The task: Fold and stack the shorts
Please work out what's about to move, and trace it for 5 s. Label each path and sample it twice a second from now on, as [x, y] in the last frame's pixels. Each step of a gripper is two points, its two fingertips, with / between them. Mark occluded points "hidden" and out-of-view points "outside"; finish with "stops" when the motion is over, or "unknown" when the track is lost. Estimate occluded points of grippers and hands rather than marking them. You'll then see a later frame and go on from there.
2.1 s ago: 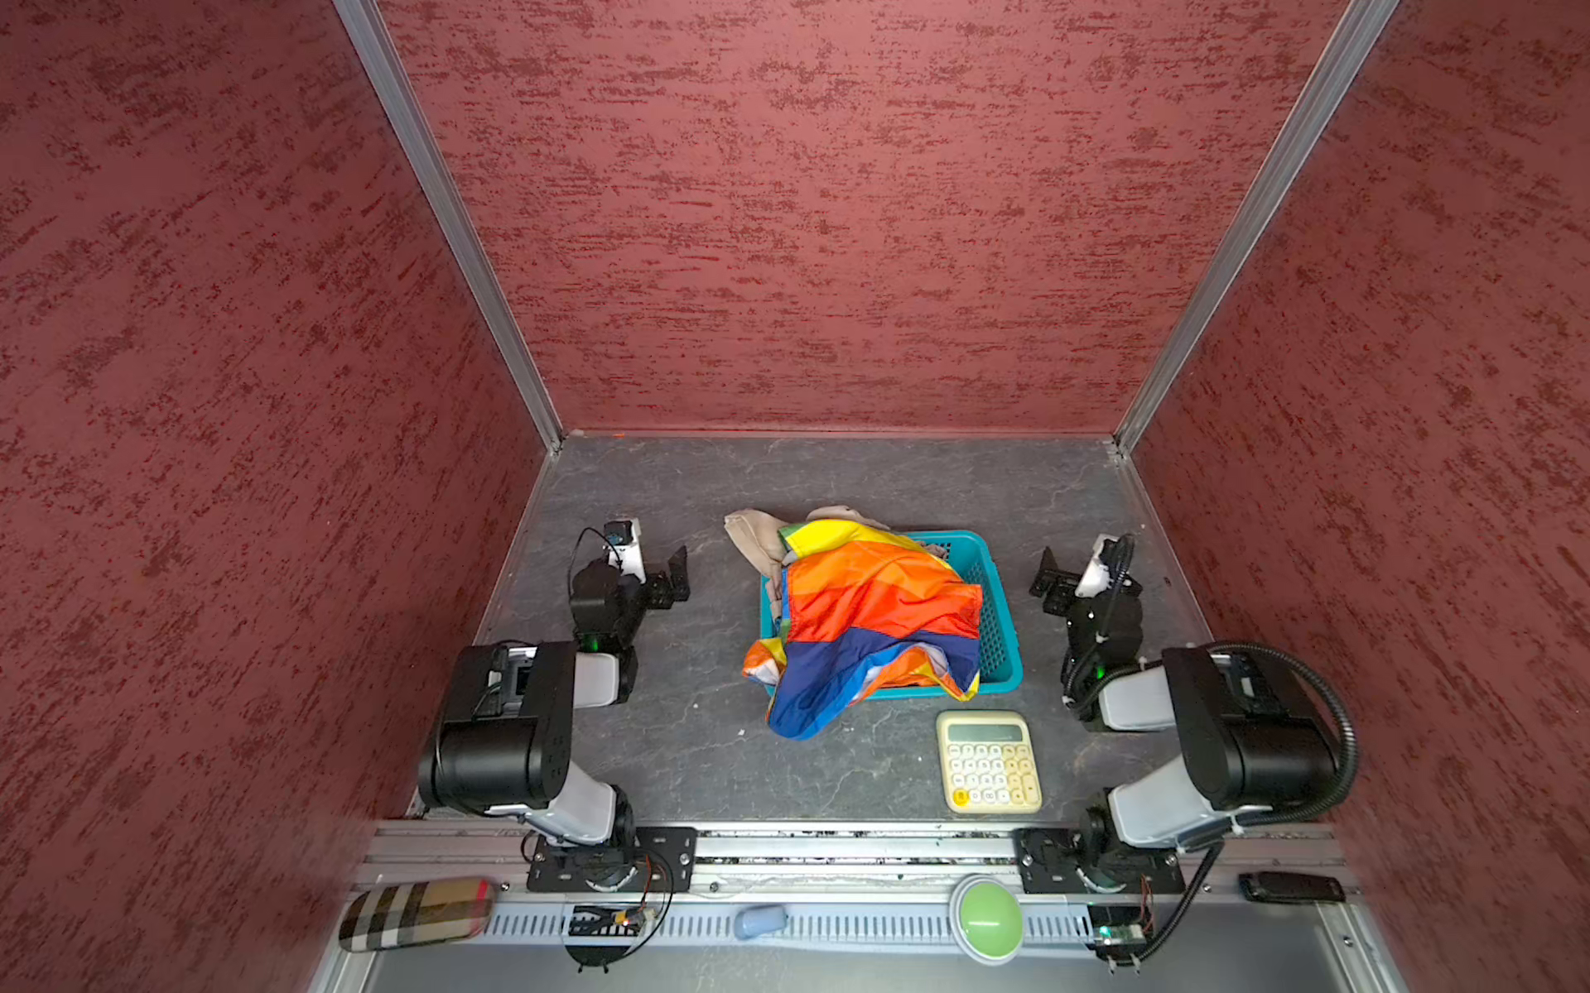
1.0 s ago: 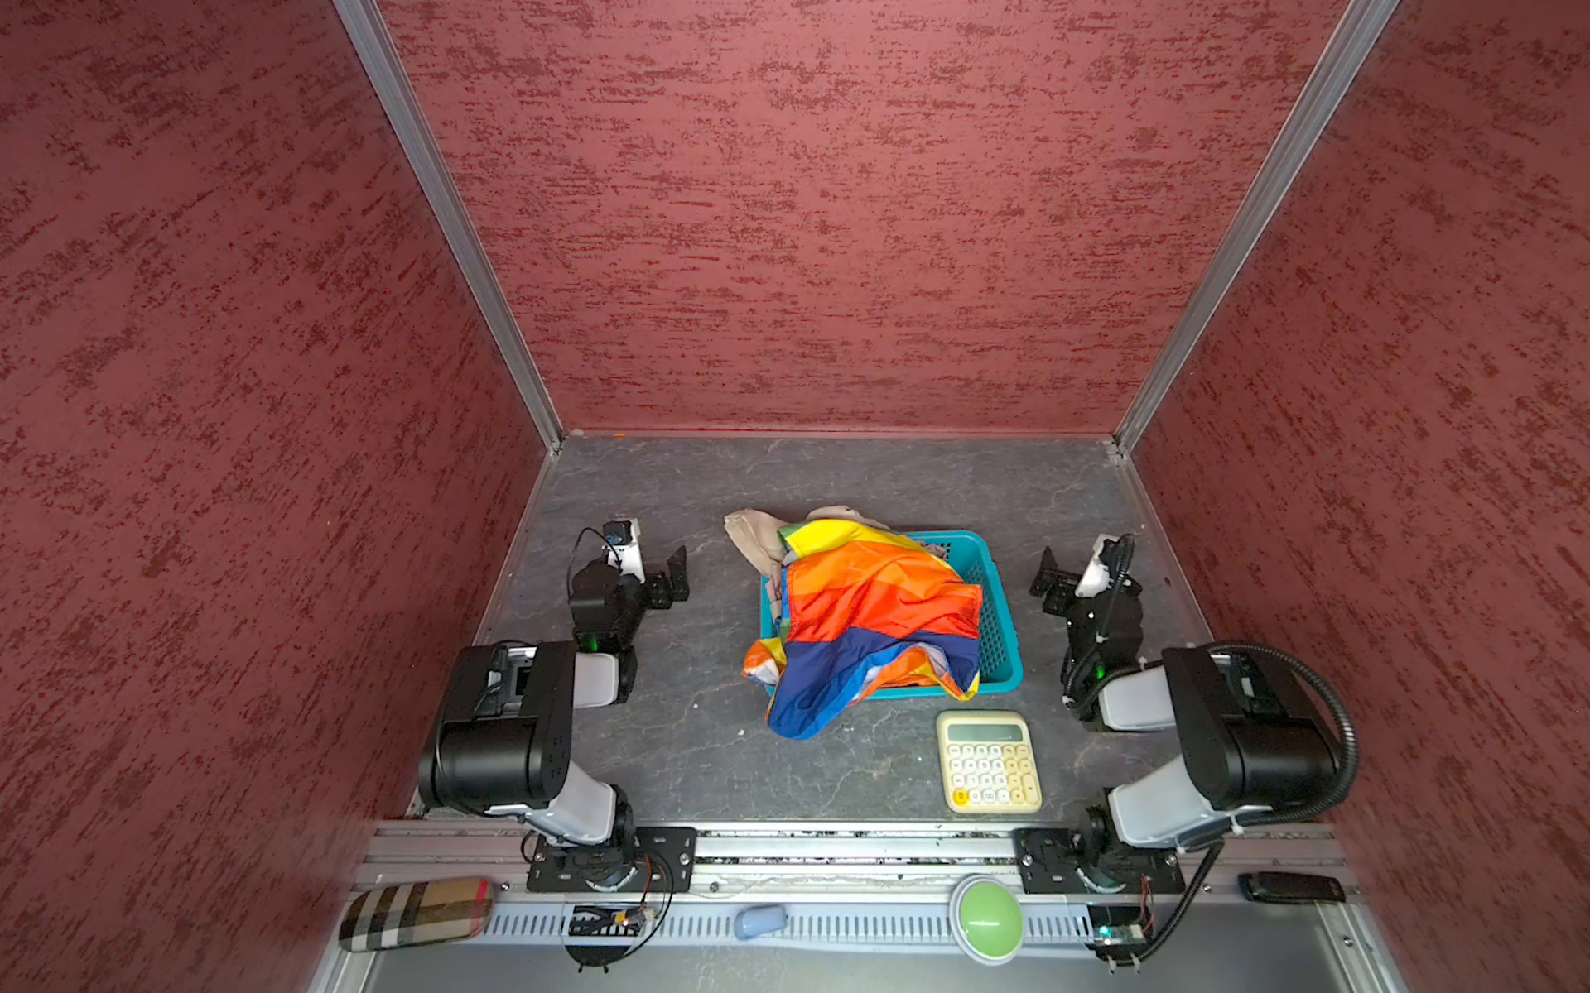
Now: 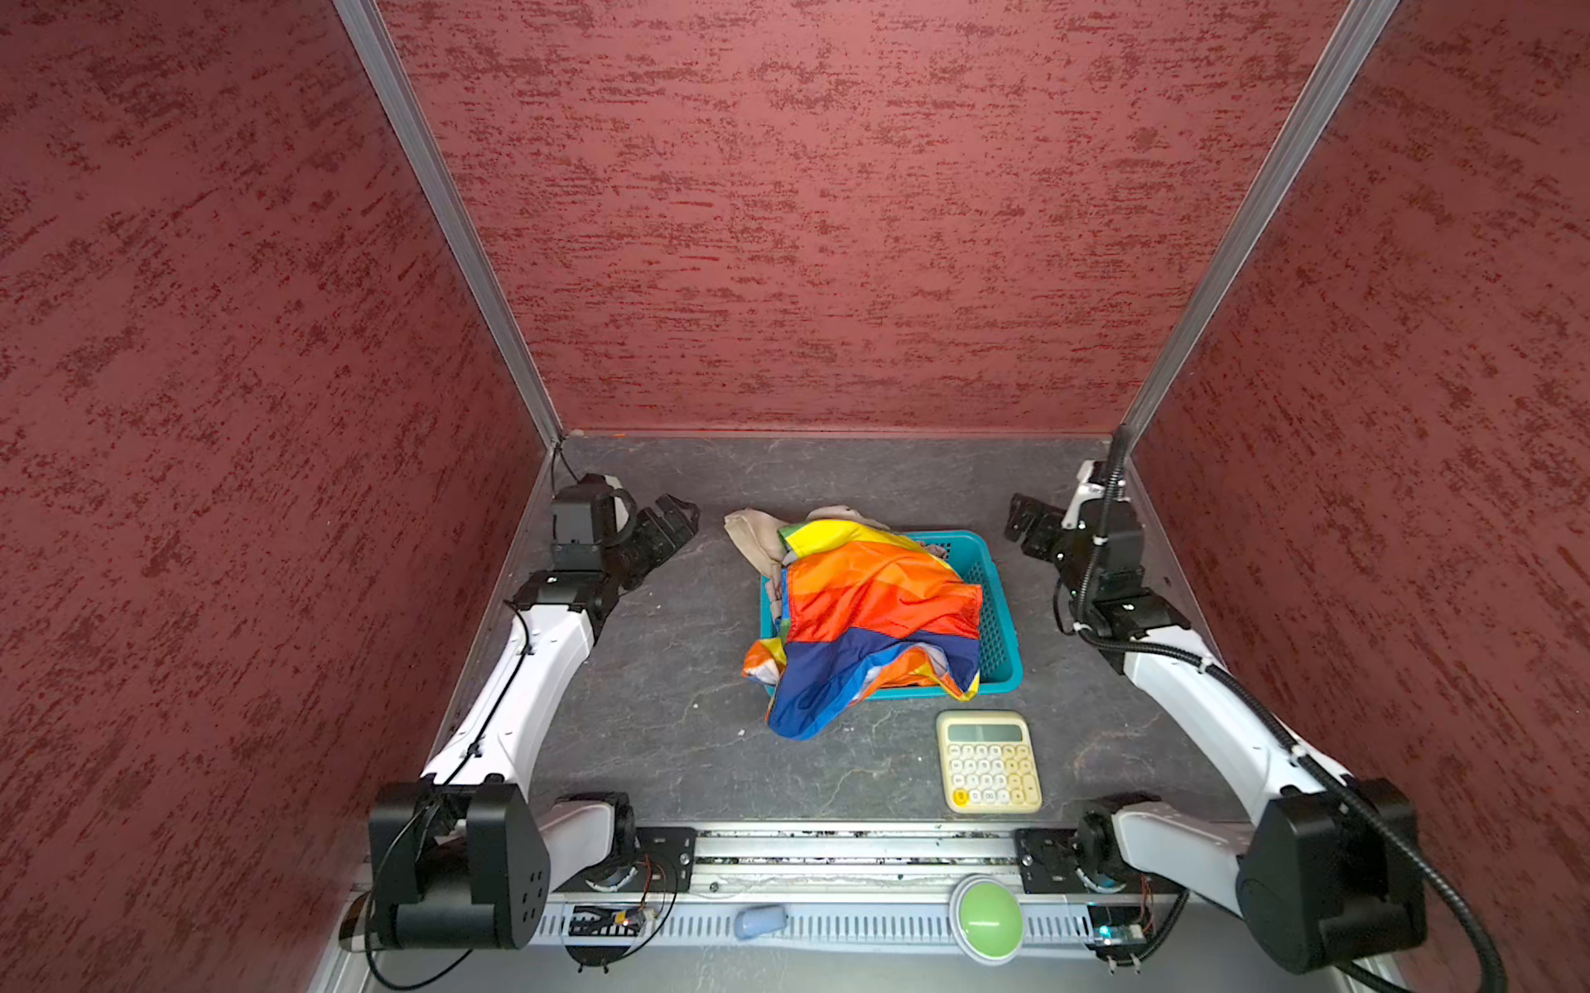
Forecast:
rainbow striped shorts: [864, 623] [864, 623] [867, 554] [966, 494] [947, 495] [948, 497] [954, 495] [1009, 465] stops
teal plastic basket: [889, 613] [889, 613] [904, 568] [1016, 534] [1026, 534] [1026, 534] [1032, 530] [1061, 514] [1081, 501] stops
dusty pink shorts: hidden hidden hidden [1019, 534] [1026, 529] [1026, 529] [1032, 525] [1059, 507] [1078, 492] stops
beige shorts: [790, 541] [790, 541] [845, 479] [1001, 434] [1004, 439] [1004, 439] [1019, 441] [1091, 448] [1108, 439] stops
robot's left gripper: [652, 546]/[693, 508] [699, 593]/[737, 554] [716, 594]/[753, 556] [740, 587]/[782, 555] [745, 578]/[788, 548] [748, 583]/[792, 554] [757, 589]/[801, 560] [778, 587]/[824, 559] [802, 570]/[849, 542] [819, 545]/[868, 520] [820, 561]/[869, 538]
robot's right gripper: [1019, 494]/[1078, 513] [966, 584]/[1007, 593] [1000, 580]/[1007, 584] [1055, 539]/[1100, 582] [942, 521]/[1009, 524] [977, 505]/[1047, 508] [922, 563]/[960, 552] [982, 521]/[990, 519] [976, 515]/[1023, 507] [1071, 493]/[1128, 520] [1062, 504]/[1081, 523]

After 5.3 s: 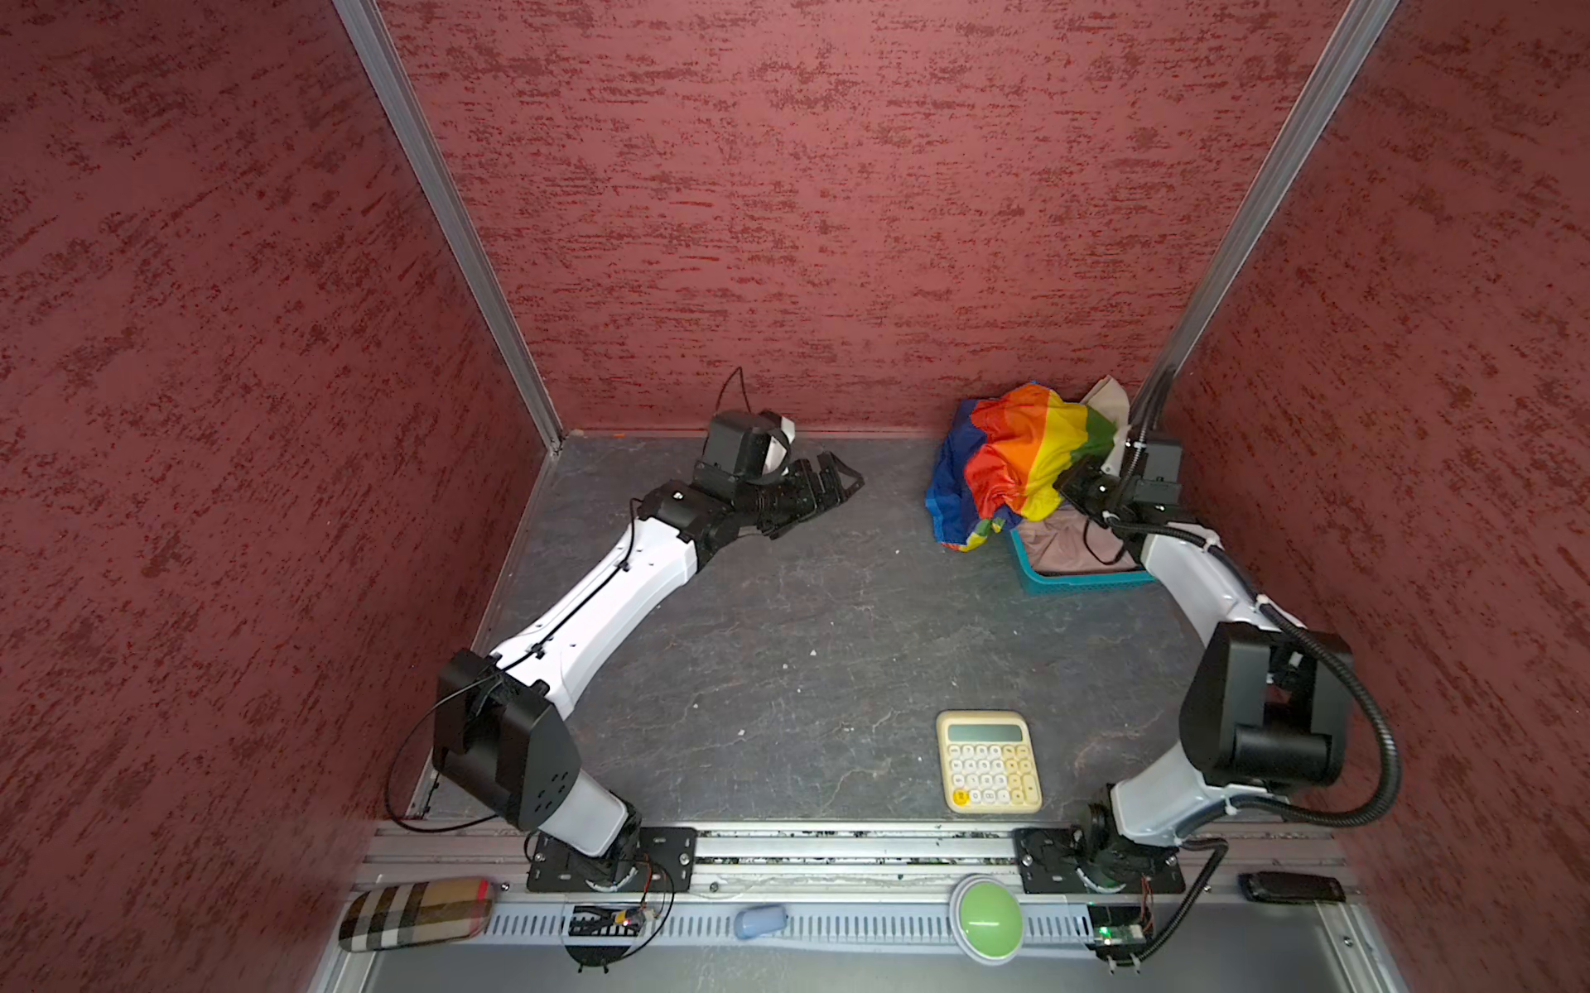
rainbow striped shorts: [1016, 459] [800, 420] [812, 526] [806, 492] [800, 457] [808, 443] [840, 482] [831, 482] [832, 474] [847, 471] [801, 490]
robot's left gripper: [814, 511]/[862, 485] [696, 436]/[738, 399] [681, 497]/[717, 456] [771, 561]/[810, 524] [776, 563]/[816, 527] [778, 541]/[817, 508] [823, 564]/[867, 539] [843, 601]/[901, 610] [881, 597]/[922, 603] [786, 529]/[788, 528] [636, 552]/[637, 551]
robot's right gripper: [1061, 477]/[1062, 477] [853, 312]/[855, 312] [885, 503]/[935, 514] [901, 570]/[946, 585] [904, 541]/[904, 542] [886, 300]/[887, 300] [883, 356]/[884, 356] [890, 352]/[890, 352] [901, 348]/[901, 349] [918, 362]/[919, 363] [786, 421]/[787, 421]

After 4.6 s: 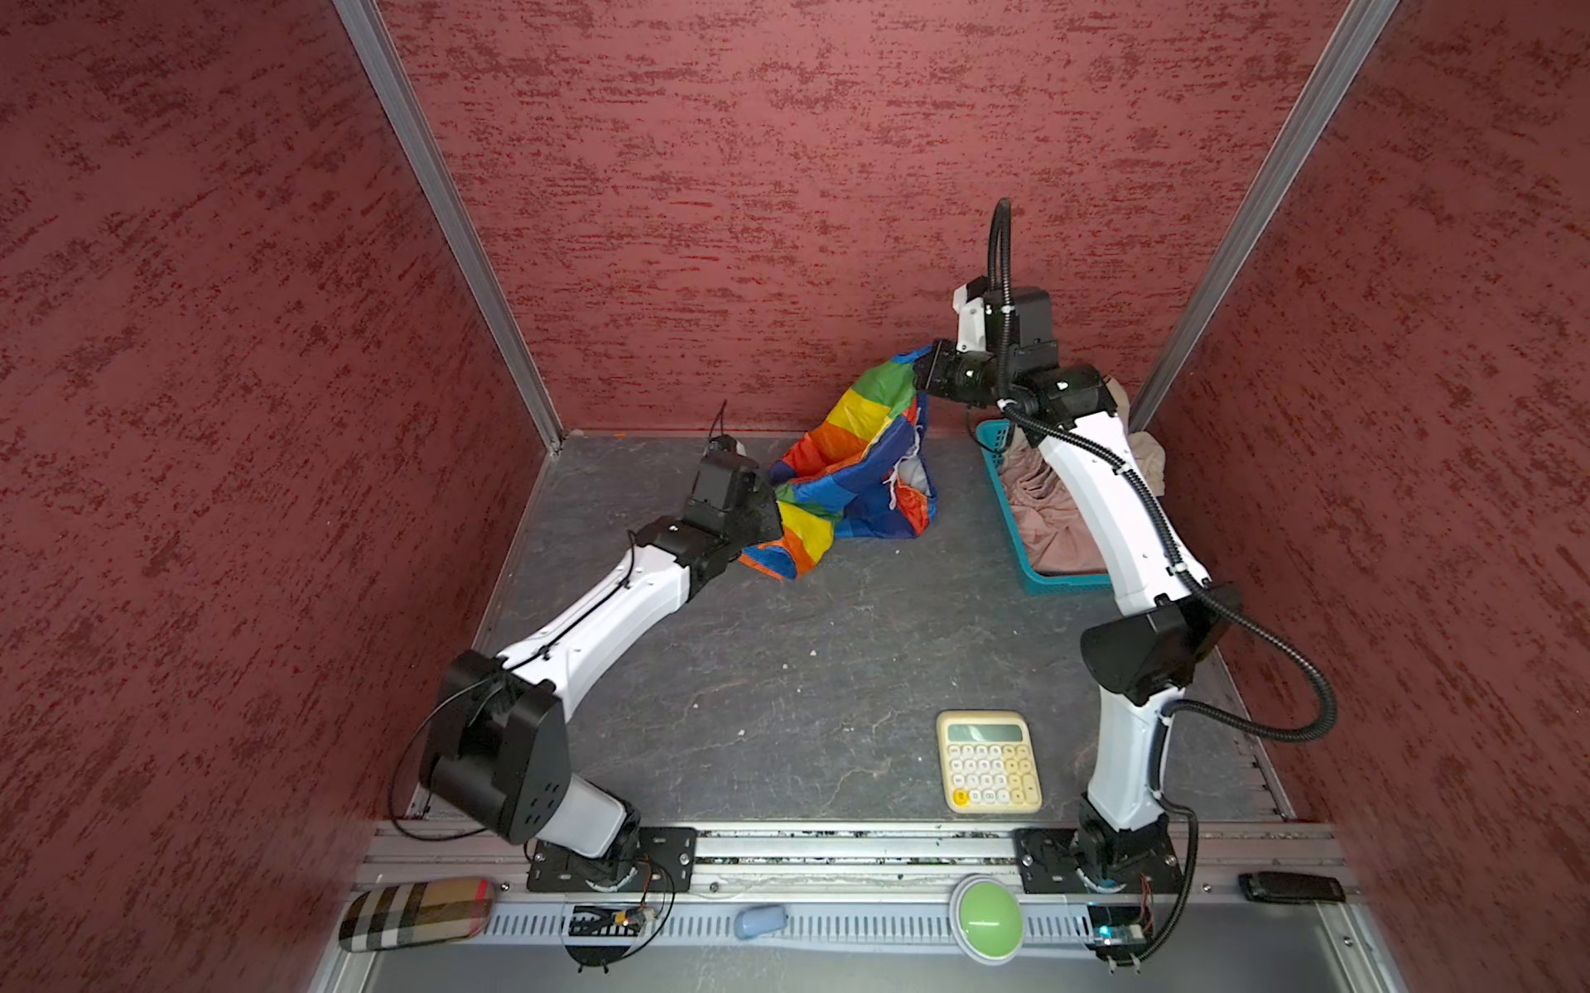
rainbow striped shorts: [850, 472] [792, 494] [723, 529] [711, 534] [711, 534] [706, 529] [775, 494] [918, 431] [848, 514] [830, 536] [833, 536]
robot's left gripper: [769, 513]/[771, 513] [624, 548]/[626, 547] [599, 570]/[630, 517] [647, 511]/[699, 475] [713, 538]/[772, 526] [718, 539]/[767, 548] [713, 510]/[767, 506] [675, 473]/[712, 432] [673, 553]/[693, 502] [723, 568]/[738, 515] [730, 587]/[741, 532]
robot's right gripper: [918, 363]/[919, 364] [761, 455]/[762, 455] [739, 523]/[773, 516] [805, 561]/[852, 563] [798, 556]/[831, 573] [807, 543]/[808, 544] [853, 414]/[855, 414] [764, 396]/[766, 396] [758, 540]/[805, 542] [894, 587]/[937, 616] [910, 563]/[923, 583]

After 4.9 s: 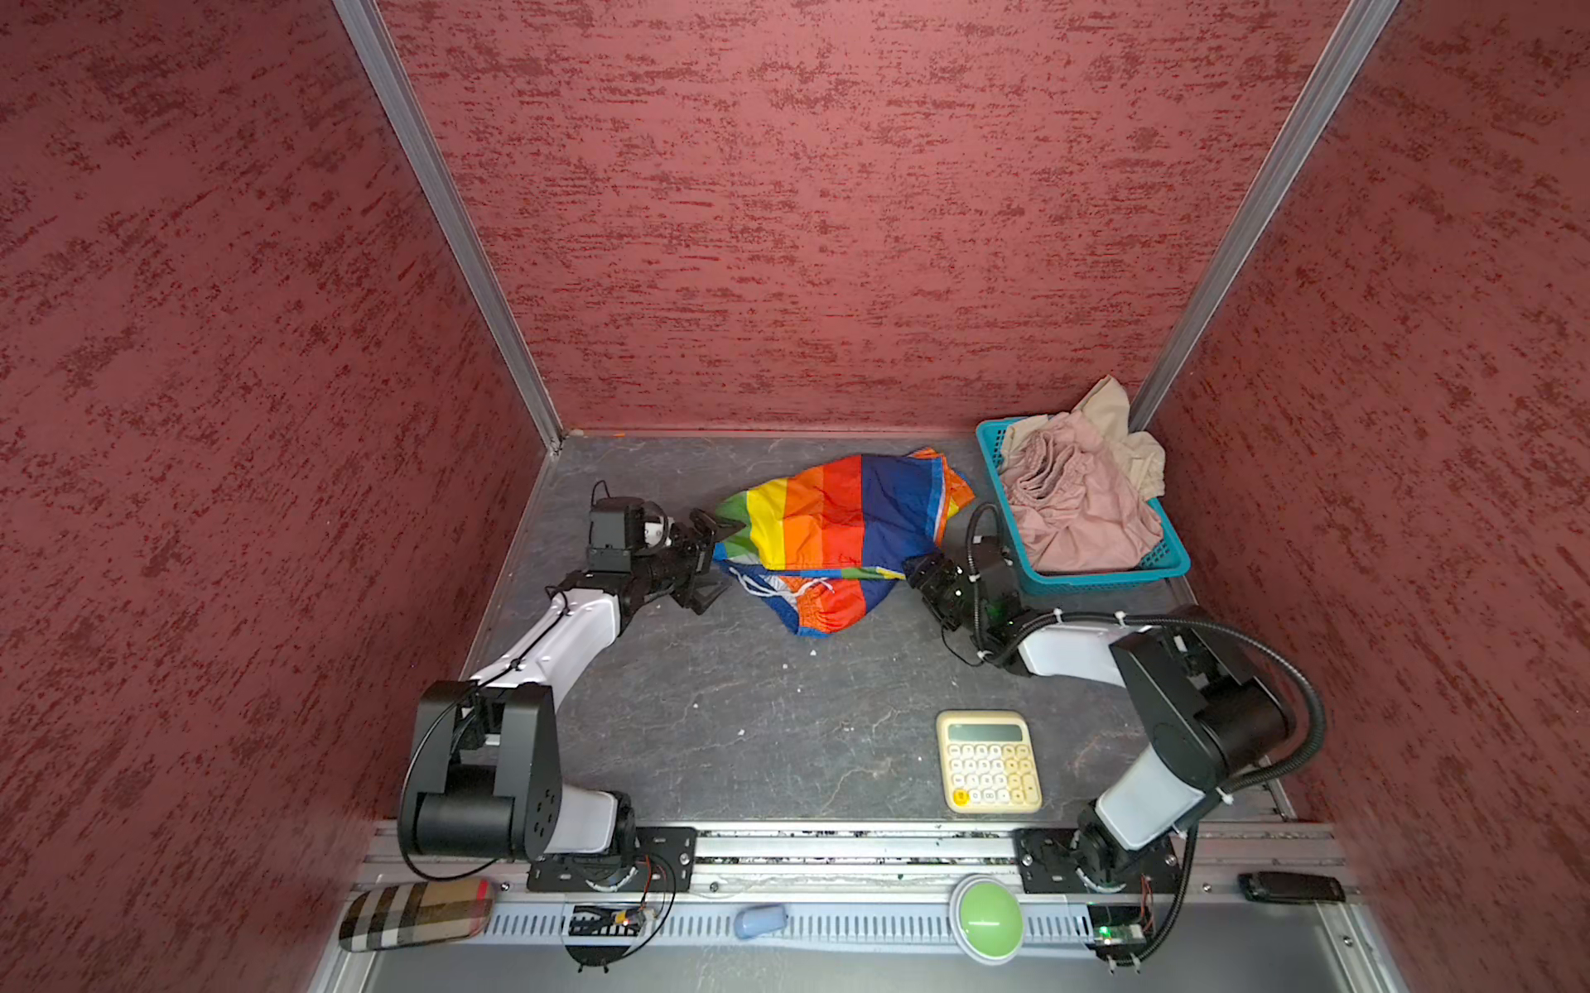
robot's left gripper: [730, 579]/[743, 526] [728, 587]/[727, 531] [752, 585]/[748, 537] [785, 590]/[781, 559] [773, 587]/[772, 567] [772, 597]/[778, 570] [775, 619]/[780, 597] [774, 577]/[776, 560] [766, 573]/[770, 556] [763, 551]/[767, 533] [743, 525]/[743, 522]
robot's right gripper: [906, 562]/[925, 589] [922, 511]/[923, 512] [953, 459]/[954, 460] [943, 465]/[944, 466] [937, 465]/[937, 466] [927, 448]/[927, 449] [919, 439]/[920, 440] stops

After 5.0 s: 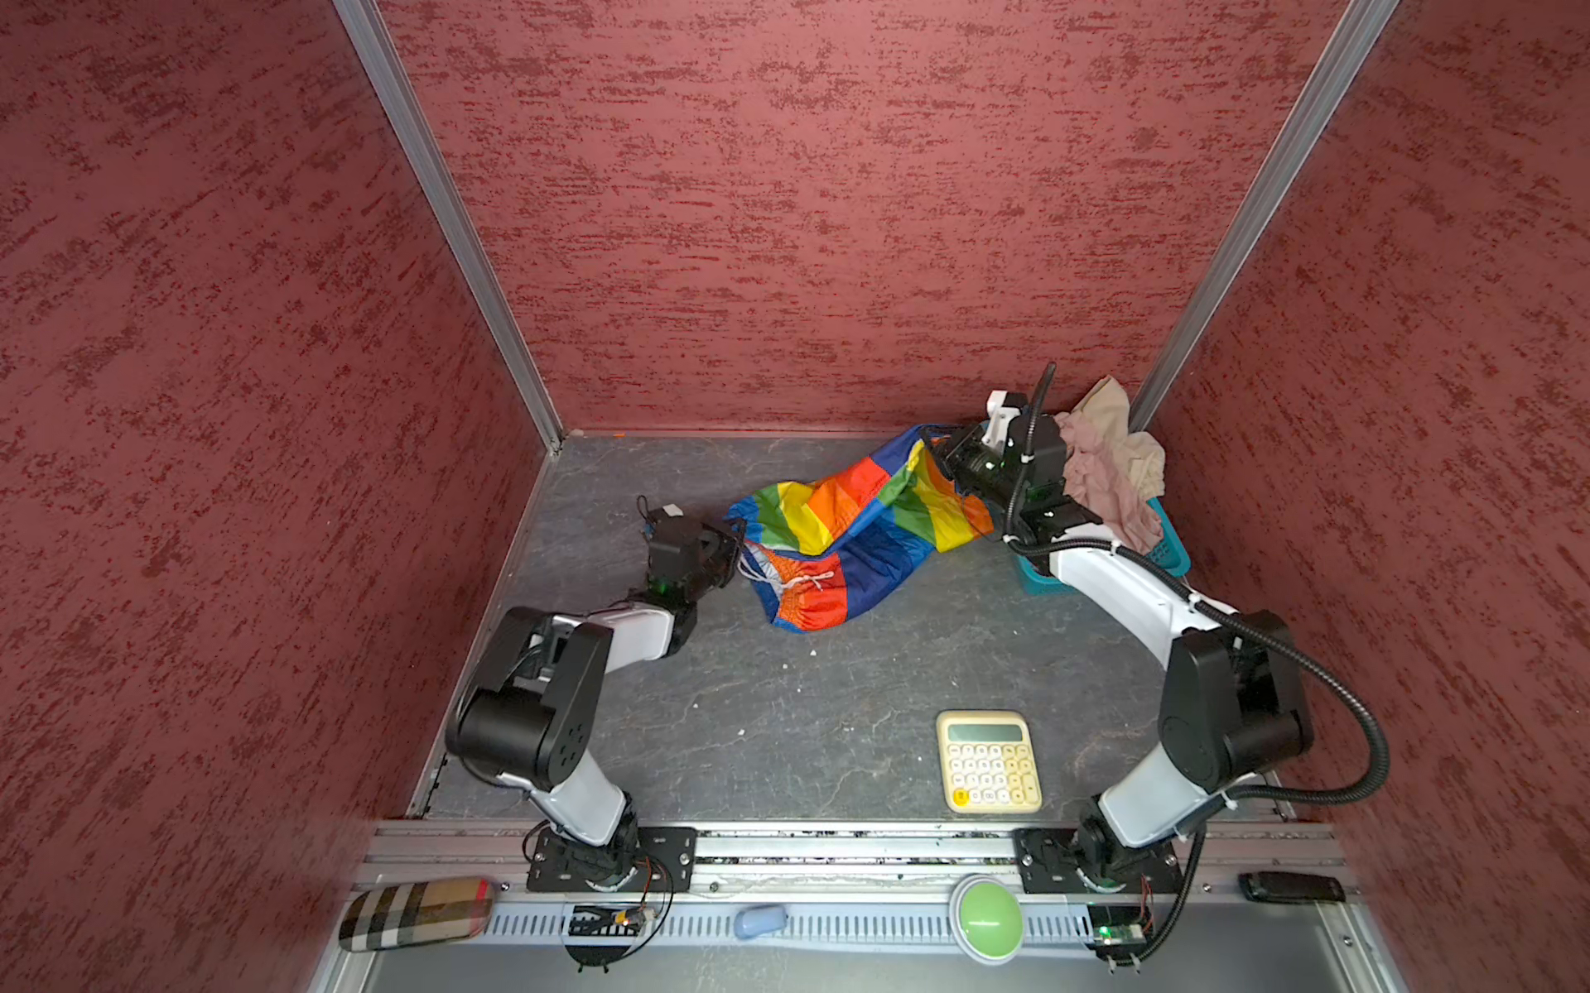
rainbow striped shorts: [852, 529] [800, 402] [822, 387] [783, 517] [769, 516] [772, 479] [776, 514] [809, 404] [842, 350] [808, 508] [782, 570]
robot's left gripper: [742, 524]/[743, 521] [632, 329]/[633, 327] [557, 288]/[558, 285] [655, 443]/[656, 440] [666, 455]/[667, 453] [581, 283]/[582, 280] [585, 273]/[586, 270] [627, 318]/[628, 315] [559, 264]/[560, 262] [667, 362]/[668, 360] [688, 458]/[689, 456]
robot's right gripper: [924, 428]/[925, 429] [986, 290]/[986, 291] [1117, 194]/[1118, 193] [910, 384]/[911, 384] [917, 376]/[918, 377] [1023, 231]/[1024, 231] [1045, 219]/[1045, 219] [997, 283]/[997, 283] [1166, 176]/[1166, 176] [972, 308]/[972, 308] [938, 391]/[939, 392]

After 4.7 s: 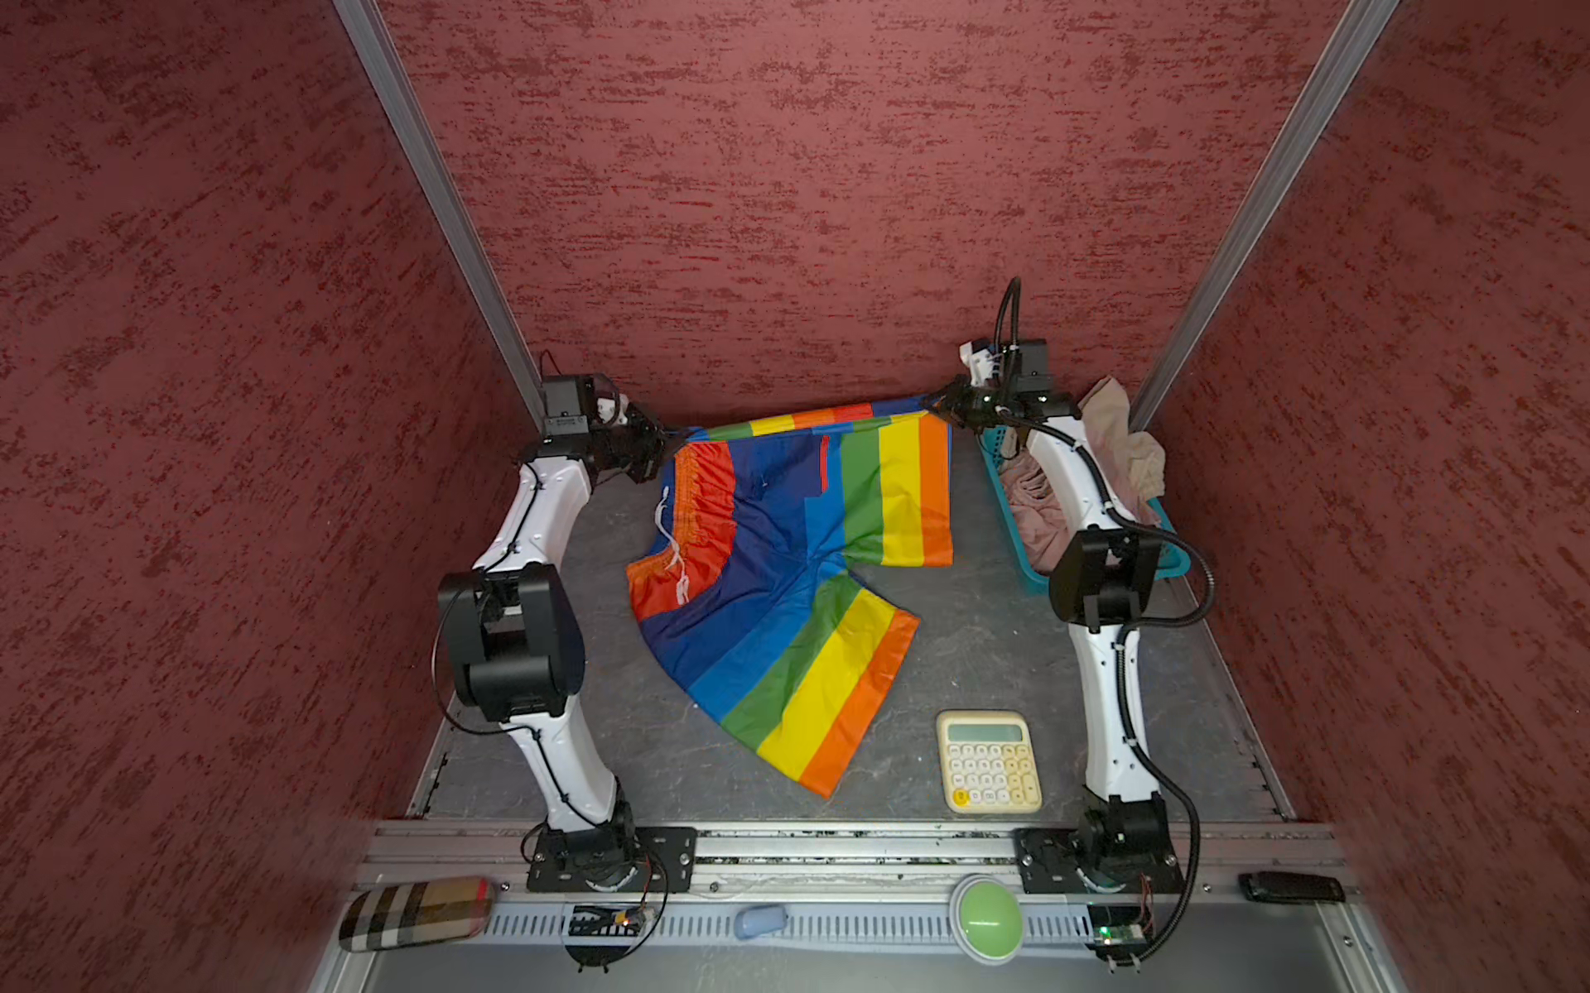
rainbow striped shorts: [795, 571] [773, 570] [750, 568] [771, 549] [788, 556] [779, 554] stops
robot's left gripper: [683, 434]/[684, 432] [673, 452]/[674, 450] [611, 523]/[612, 520] [643, 563]/[644, 561] [642, 539]/[643, 537] [651, 615]/[652, 612] [644, 608]/[645, 605] [645, 615]/[646, 612] [620, 621]/[642, 568] [684, 535]/[711, 489] [657, 579]/[680, 531]
robot's right gripper: [933, 395]/[934, 396] [934, 403]/[934, 403] [841, 600]/[842, 600] [890, 557]/[891, 557] [917, 540]/[918, 540] [906, 623]/[907, 623] [896, 592]/[898, 592] [903, 599]/[903, 600] [884, 599]/[916, 609] [824, 475]/[862, 489] [808, 490]/[832, 511]

